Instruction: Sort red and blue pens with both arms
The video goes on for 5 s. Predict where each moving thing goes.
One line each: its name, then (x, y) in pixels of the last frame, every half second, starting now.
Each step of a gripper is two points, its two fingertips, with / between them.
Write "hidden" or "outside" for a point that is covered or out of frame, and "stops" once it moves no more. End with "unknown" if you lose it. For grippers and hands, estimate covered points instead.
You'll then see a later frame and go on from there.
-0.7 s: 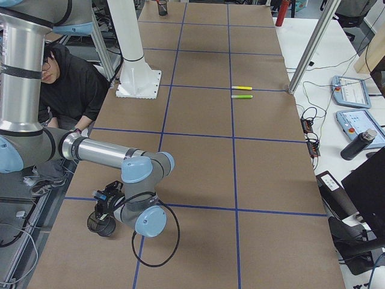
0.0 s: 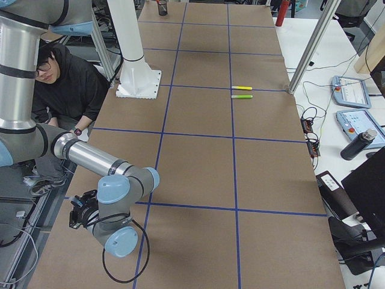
blue pen: (77, 202) (77, 208) (78, 215) (81, 219) (89, 220) (98, 221) stops
robot's right gripper: (77, 197)/(75, 201) (75, 202)/(72, 206) (77, 211)/(74, 215) (79, 211)/(76, 215) (90, 205)/(75, 224) (112, 210)/(97, 233) (145, 220)/(133, 245) (182, 223)/(177, 250) (217, 201)/(215, 227) (227, 176)/(225, 199) (231, 162)/(228, 183)

